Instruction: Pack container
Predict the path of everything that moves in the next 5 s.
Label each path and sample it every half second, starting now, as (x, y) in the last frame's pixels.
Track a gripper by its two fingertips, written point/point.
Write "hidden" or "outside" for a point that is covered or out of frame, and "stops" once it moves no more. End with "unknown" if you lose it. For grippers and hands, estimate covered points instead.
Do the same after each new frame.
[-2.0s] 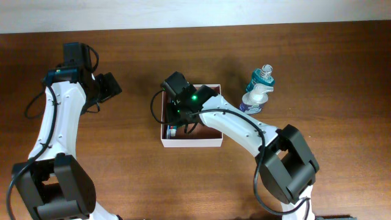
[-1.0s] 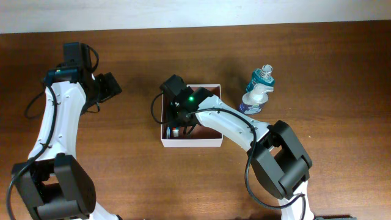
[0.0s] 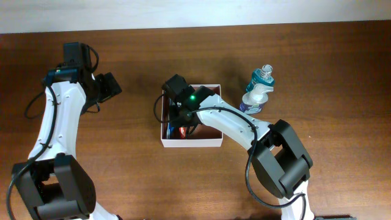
robot's right gripper: (176, 120)/(184, 119) (183, 106)/(193, 105) (176, 109)/(187, 107) (178, 117)/(188, 115) (181, 117)/(185, 117) (182, 117)/(185, 117) (182, 116)/(185, 116) (181, 116)/(185, 115) (180, 116)/(188, 114) (187, 98)/(197, 95) (233, 95)/(245, 95)

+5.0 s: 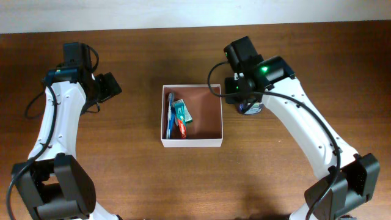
robot's right gripper: (232, 95)/(244, 95) (244, 92)/(259, 92) (254, 88)/(276, 90) (249, 91)/(274, 93) (249, 91)/(273, 92) (247, 91)/(270, 91) (247, 92)/(268, 92) (246, 92)/(268, 92) (242, 89)/(266, 89) (241, 90)/(266, 87) (247, 91)/(271, 87)

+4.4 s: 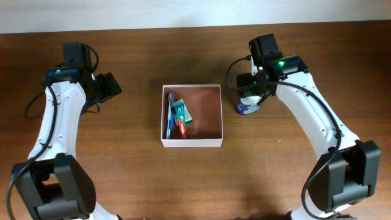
purple soap pump bottle: (252, 99) (252, 99) (253, 100) (253, 100) (253, 100) (252, 100) (249, 101) (250, 103) (254, 106) (238, 92) (225, 92)
robot's right gripper: (241, 90)/(266, 87) (247, 90)/(272, 87) (244, 93)/(267, 88) (241, 94)/(264, 90) (238, 95)/(261, 90) (238, 95)/(259, 91) (243, 94)/(254, 92) (243, 94)/(252, 93) (245, 95)/(253, 93) (227, 80)/(236, 77) (203, 74)/(212, 69)

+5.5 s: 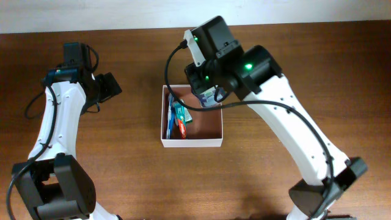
purple soap pump bottle: (211, 92) (205, 91) (202, 90) (200, 94) (200, 97) (197, 97) (200, 97) (202, 98) (205, 97) (208, 96) (208, 96)
robot's right gripper: (190, 76)/(199, 71) (184, 78)/(193, 73) (183, 82)/(191, 77) (182, 85)/(190, 81) (182, 87)/(190, 83) (183, 89)/(195, 82) (187, 91)/(200, 84) (199, 90)/(214, 84) (199, 90)/(215, 83) (205, 87)/(221, 82) (202, 86)/(224, 79)

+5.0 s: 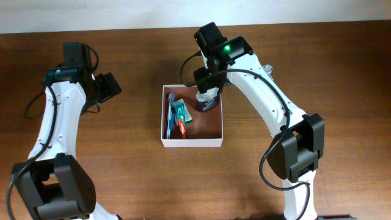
robot's right gripper: (202, 86)/(224, 79) (198, 81)/(225, 71) (217, 66)/(250, 55) (259, 61)/(295, 59) (267, 71)/(301, 70) (261, 66)/(293, 63) (254, 79)/(282, 71) (260, 76)/(275, 72) (259, 79)/(274, 75) (258, 77)/(269, 74) (258, 77)/(268, 74)

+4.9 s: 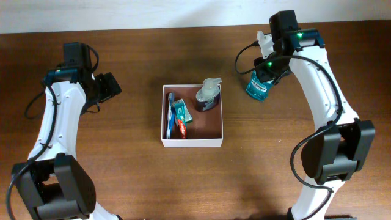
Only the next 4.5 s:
teal mouthwash bottle: (260, 84) (260, 84) (260, 84) (260, 84) (265, 89) (268, 94) (251, 103) (223, 110) (214, 113) (215, 117)
robot's right gripper: (258, 77)/(268, 74) (256, 76)/(268, 73) (257, 77)/(266, 74) (258, 77)/(265, 75) (262, 79)/(269, 77) (268, 89)/(275, 88) (246, 97)/(254, 96) (219, 104)/(227, 103) (206, 104)/(214, 103) (208, 106)/(216, 107)

